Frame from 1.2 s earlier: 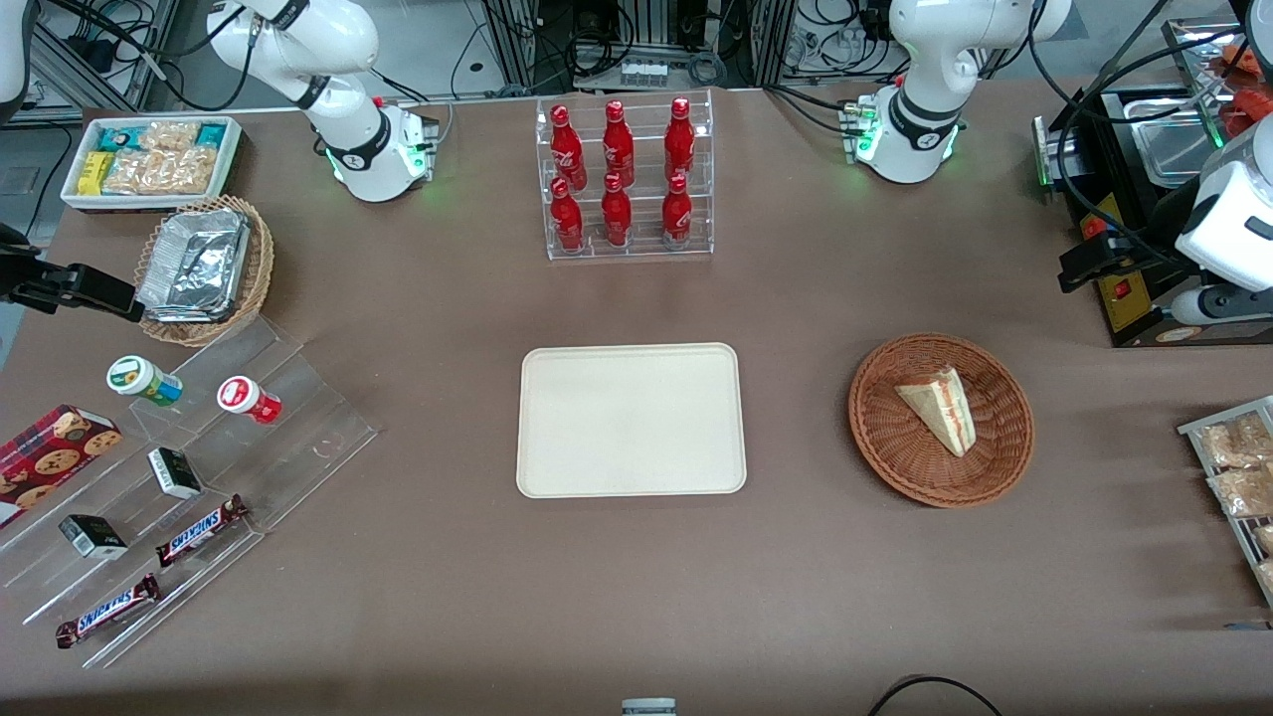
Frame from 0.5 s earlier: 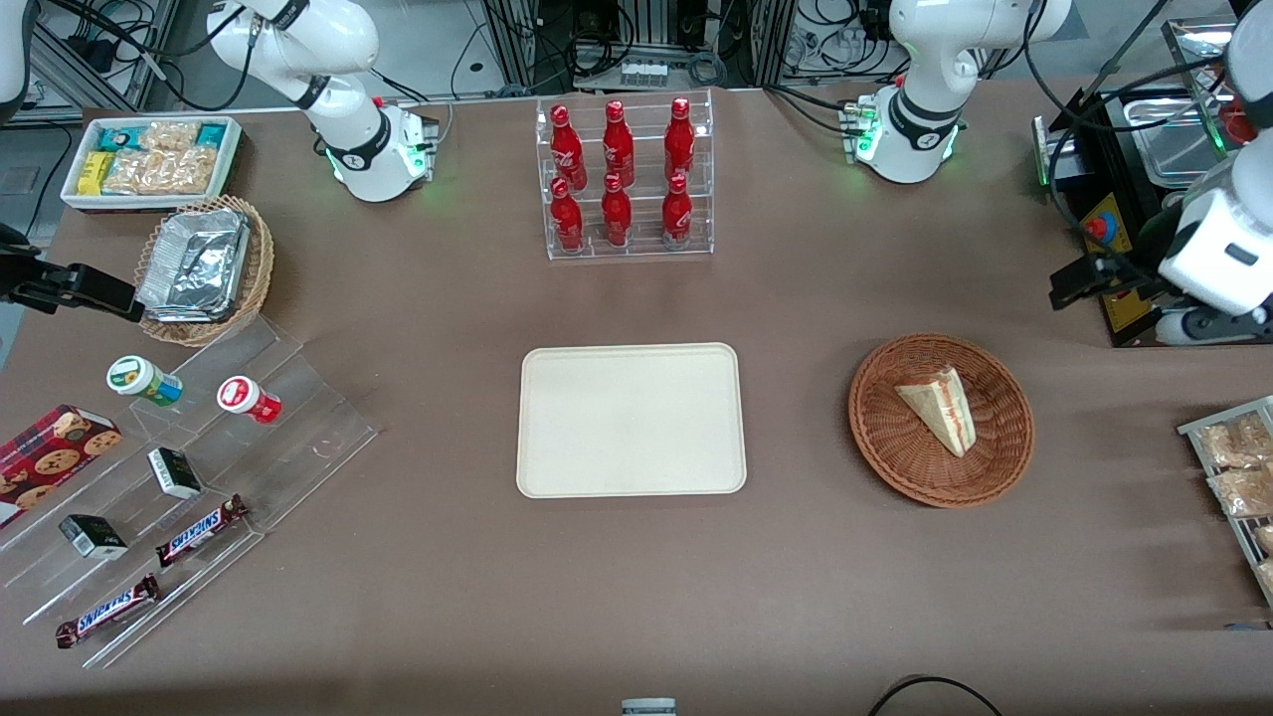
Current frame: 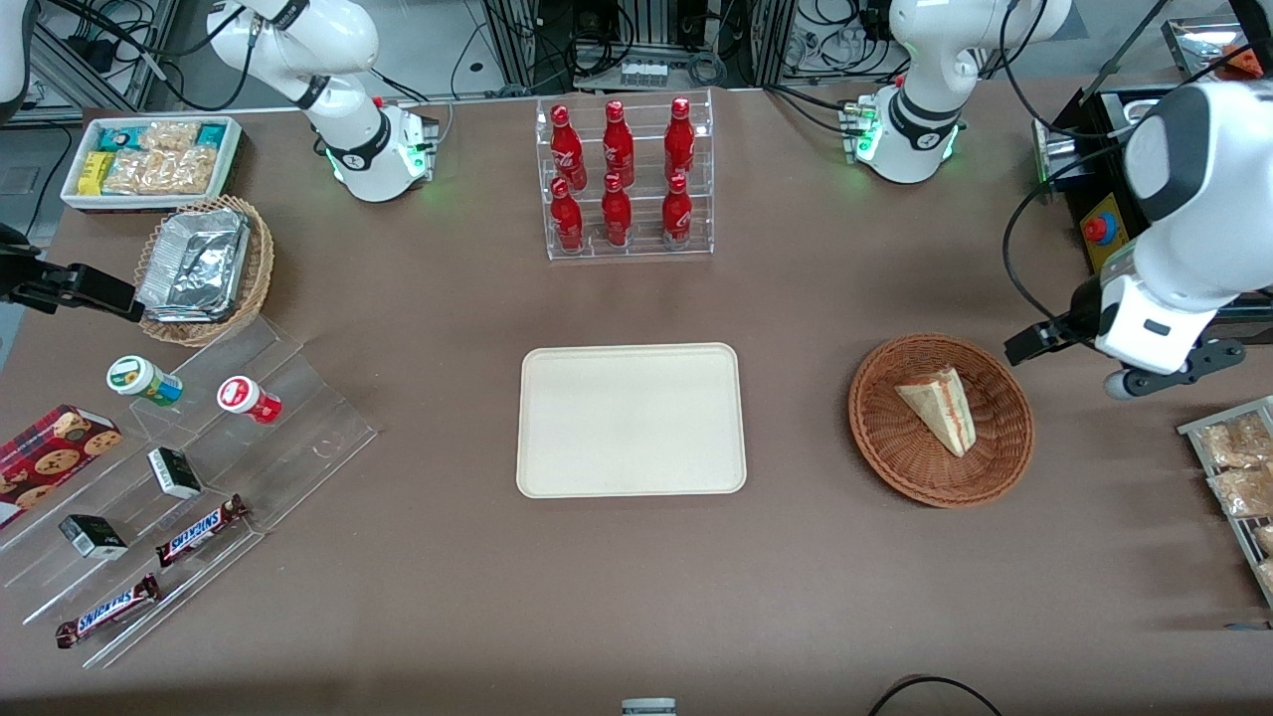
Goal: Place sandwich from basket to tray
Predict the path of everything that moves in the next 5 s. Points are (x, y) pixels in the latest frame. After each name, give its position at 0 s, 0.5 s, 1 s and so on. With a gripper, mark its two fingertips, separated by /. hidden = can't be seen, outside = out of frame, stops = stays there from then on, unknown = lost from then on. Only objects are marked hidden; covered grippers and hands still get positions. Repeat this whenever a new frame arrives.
triangular sandwich: (941, 408) (941, 408) (941, 408) (941, 408) (941, 408) (940, 409) (947, 395) (897, 375) (811, 377) (735, 393) (682, 404)
gripper: (1015, 356)/(1078, 335) (984, 380)/(1035, 350) (957, 386)/(1002, 356) (931, 396)/(975, 368) (919, 411)/(960, 384) (926, 403)/(944, 391) (944, 382)/(952, 377) (895, 350)/(906, 347) (800, 337)/(811, 336) (707, 360)/(718, 360) (675, 378)/(686, 379)

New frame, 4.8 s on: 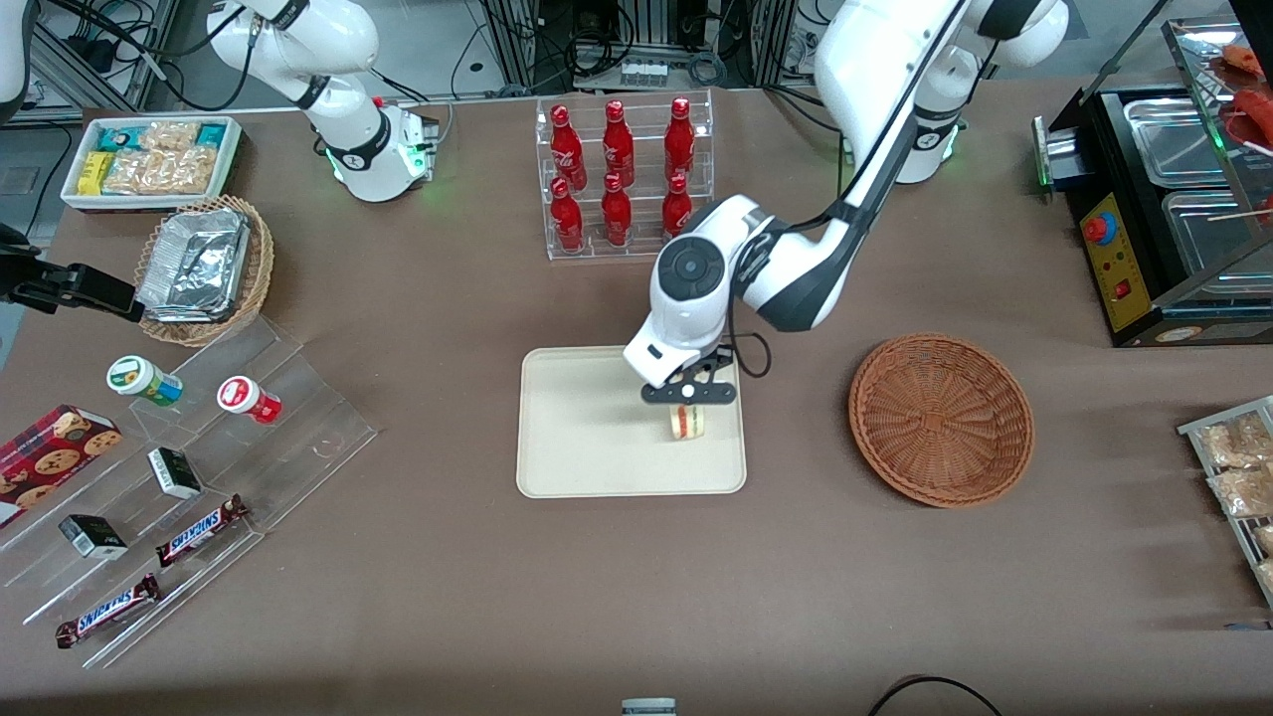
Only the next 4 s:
gripper: (680, 374)/(691, 374) (674, 378)/(684, 379) (676, 388)/(686, 389) (679, 393)/(693, 395) (658, 394)/(707, 399) (671, 395)/(729, 399) (776, 426)/(841, 417) (860, 417)/(930, 412) (937, 355)/(1010, 351)

